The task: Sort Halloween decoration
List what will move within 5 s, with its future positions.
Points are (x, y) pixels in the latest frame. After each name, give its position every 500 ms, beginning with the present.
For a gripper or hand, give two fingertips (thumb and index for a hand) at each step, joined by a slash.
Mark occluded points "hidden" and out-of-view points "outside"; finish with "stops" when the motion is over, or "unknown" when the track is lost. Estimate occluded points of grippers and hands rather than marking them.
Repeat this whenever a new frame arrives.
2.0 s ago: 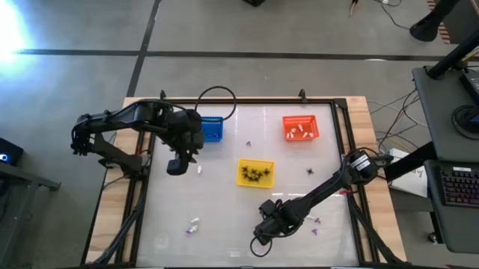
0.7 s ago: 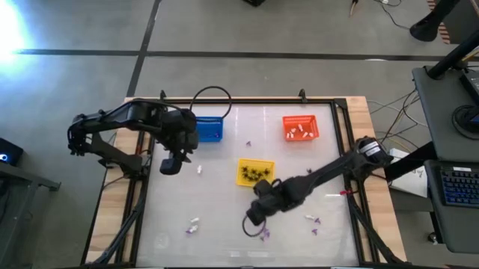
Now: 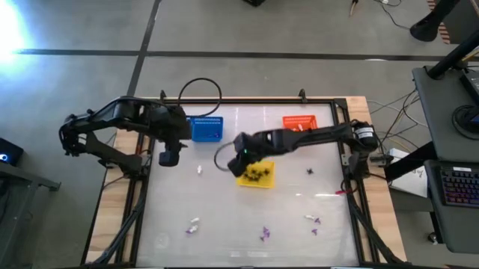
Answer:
robot's left gripper: (187, 138)/(187, 146) (185, 133)/(185, 141) (185, 128)/(186, 136) (184, 128)/(186, 135) (184, 128)/(186, 135) (185, 140)/(186, 147) (198, 164)/(198, 171) (208, 182)/(207, 189) (229, 197)/(227, 204) (240, 214)/(237, 221) (247, 222)/(243, 229)
robot's right gripper: (236, 161)/(236, 161) (226, 135)/(226, 134) (218, 130)/(218, 130) (214, 129)/(214, 129) (218, 128)/(220, 123) (252, 132)/(255, 127) (260, 131)/(265, 124) (261, 149)/(266, 143) (261, 153)/(267, 147) (261, 151)/(267, 145) (264, 133)/(270, 128)

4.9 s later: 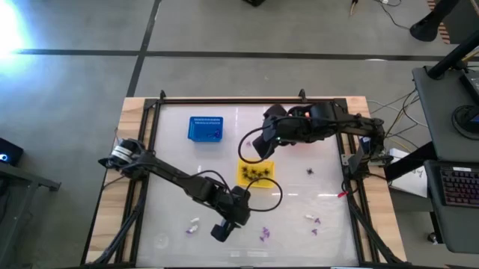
robot's left gripper: (244, 221)/(241, 227) (256, 232)/(253, 238) (260, 238)/(256, 244) (262, 238)/(258, 244) (265, 234)/(262, 240) (267, 236)/(263, 241) (266, 238)/(263, 242) (264, 239)/(264, 239) (251, 231)/(251, 231) (239, 203)/(239, 203) (235, 178)/(235, 178)
robot's right gripper: (264, 135)/(270, 129) (264, 131)/(271, 126) (264, 132)/(270, 127) (264, 132)/(270, 127) (264, 132)/(270, 127) (264, 132)/(270, 127) (264, 132)/(270, 127) (264, 132)/(270, 127) (264, 132)/(270, 127) (264, 130)/(270, 124) (272, 112)/(279, 106)

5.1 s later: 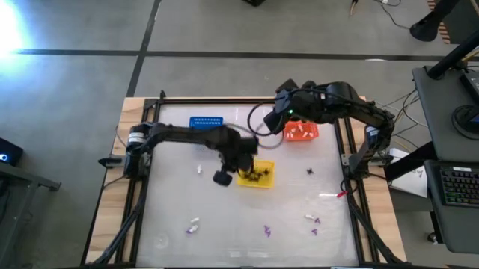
robot's left gripper: (234, 171)/(234, 171) (220, 131)/(220, 131) (209, 122)/(209, 122) (208, 129)/(208, 129) (206, 128)/(207, 131) (208, 123)/(208, 127) (205, 119)/(206, 122) (198, 124)/(198, 128) stops
robot's right gripper: (274, 108)/(281, 103) (279, 103)/(286, 97) (280, 103)/(286, 96) (280, 103)/(285, 96) (278, 108)/(283, 100) (276, 109)/(280, 101) (272, 116)/(276, 108) (288, 148)/(294, 141) (305, 186)/(311, 179) (307, 213)/(311, 205) (307, 218)/(312, 211)

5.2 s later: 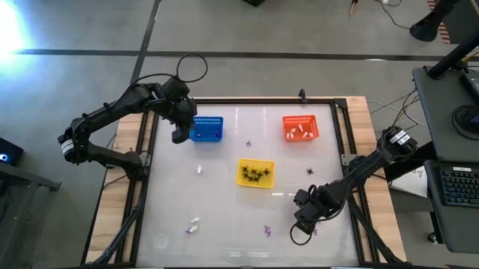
robot's left gripper: (194, 125)/(195, 129) (194, 125)/(195, 129) (194, 125)/(195, 129) (195, 124)/(195, 128) (195, 124)/(196, 128) (195, 124)/(196, 128) (196, 123)/(196, 127) (194, 121)/(195, 125) (191, 126)/(194, 132) (192, 159)/(192, 165) (191, 190)/(191, 196)
robot's right gripper: (308, 219)/(312, 212) (310, 216)/(315, 210) (311, 215)/(312, 214) (306, 214)/(307, 214) (303, 175)/(303, 175) (306, 144)/(306, 144) (301, 123)/(301, 123) (299, 121)/(302, 119) (298, 121)/(304, 118) (298, 121)/(303, 118) (293, 127)/(299, 125)

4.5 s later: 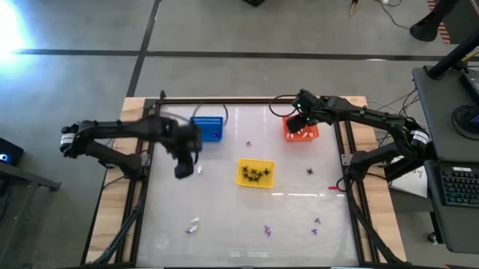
small white toy ghost: (195, 220) (195, 220) (195, 220) (195, 220) hidden hidden hidden (211, 188) (216, 170) (221, 160) (223, 156)
hand on the right: outside outside outside (7, 238)/(10, 230) (19, 142)/(28, 135) (77, 102)/(83, 99) (146, 81)/(146, 84) (208, 61)/(203, 68) (262, 40)/(256, 46) (323, 20)/(316, 27) (339, 14)/(332, 21)
robot's left gripper: (192, 159)/(192, 165) (191, 190)/(191, 196) (190, 202)/(191, 208) (190, 214)/(190, 220) (192, 217)/(192, 223) (192, 219)/(192, 220) (197, 214)/(197, 214) (209, 188)/(209, 188) (214, 170)/(214, 170) (219, 162)/(219, 162) (220, 158)/(220, 158)
robot's right gripper: (298, 121)/(303, 118) (293, 127)/(299, 125) (290, 133)/(295, 131) (286, 142)/(292, 140) (285, 146)/(290, 144) (284, 149)/(290, 146) (284, 152)/(289, 149) (270, 156)/(273, 152) (247, 149)/(249, 145) (235, 154)/(235, 149) (224, 156)/(224, 151)

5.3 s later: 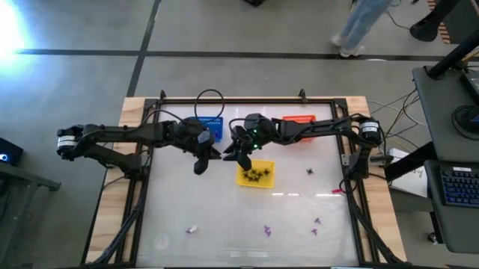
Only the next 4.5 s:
small white toy ghost: (224, 155) (224, 154) hidden hidden hidden hidden hidden hidden hidden (299, 129)
robot's left gripper: (221, 156)/(221, 156) (222, 155)/(222, 155) (222, 154)/(222, 154) (221, 151)/(221, 156) (219, 146)/(220, 152) (217, 140)/(219, 146) (217, 140)/(219, 146) (216, 139)/(217, 146) (205, 124)/(206, 131) (199, 123)/(201, 130)
robot's right gripper: (224, 158)/(224, 153) (223, 155)/(223, 152) (223, 154)/(223, 154) (233, 144)/(233, 143) (274, 133)/(274, 132) (293, 128)/(293, 128) (302, 133)/(305, 129) (293, 136)/(299, 132) (298, 154)/(305, 148) (305, 169)/(313, 164)

